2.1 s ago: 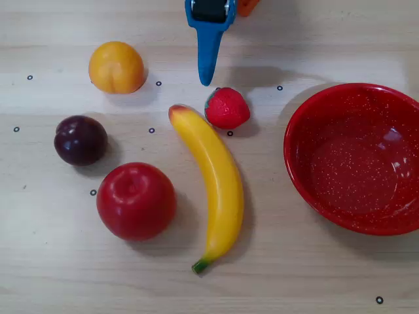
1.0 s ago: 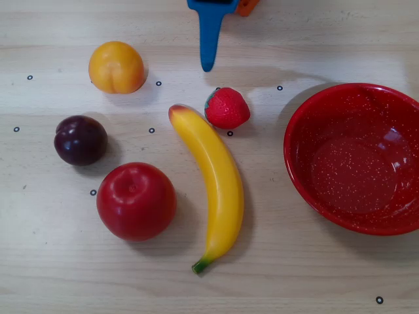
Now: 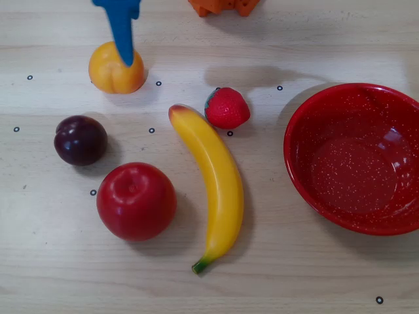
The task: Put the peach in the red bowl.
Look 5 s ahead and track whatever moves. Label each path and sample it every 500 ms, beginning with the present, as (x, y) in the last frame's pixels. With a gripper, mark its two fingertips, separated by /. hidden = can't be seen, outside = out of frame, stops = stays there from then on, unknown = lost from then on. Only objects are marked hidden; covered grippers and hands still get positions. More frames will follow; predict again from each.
blue robot gripper: (129, 65)/(134, 39) (111, 61)/(116, 5) (106, 88)/(112, 33) (115, 97)/(115, 45) (122, 106)/(118, 52) (121, 112)/(118, 58) (123, 111)/(120, 59) (128, 109)/(122, 60) (126, 109)/(121, 60) (125, 106)/(119, 60) (121, 103)/(116, 60)

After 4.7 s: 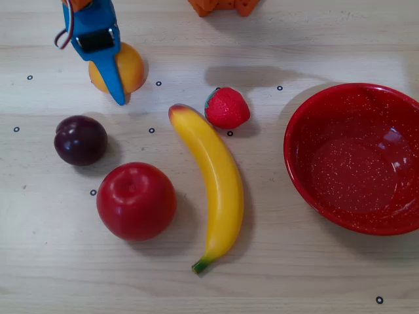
yellow-orange peach: (117, 68) (117, 68) (117, 68) (105, 53) (93, 38) (169, 16) (322, 47) (359, 114) (348, 153) (354, 179) (364, 190)
blue robot gripper: (122, 104)/(117, 60) (120, 103)/(116, 60) (120, 103)/(116, 60) (101, 89)/(103, 45) (82, 76)/(90, 29) (157, 49)/(160, 10) (328, 84)/(302, 39) (376, 154)/(333, 104) (386, 183)/(330, 131) (385, 119)/(328, 85) (325, 62)/(291, 47)

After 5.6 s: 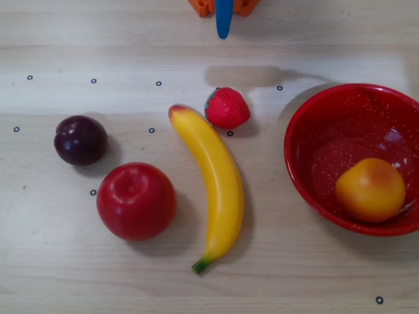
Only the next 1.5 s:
blue robot gripper: (223, 37)/(223, 33) (225, 78)/(225, 73) (228, 87)/(227, 80) (232, 86)/(231, 79)

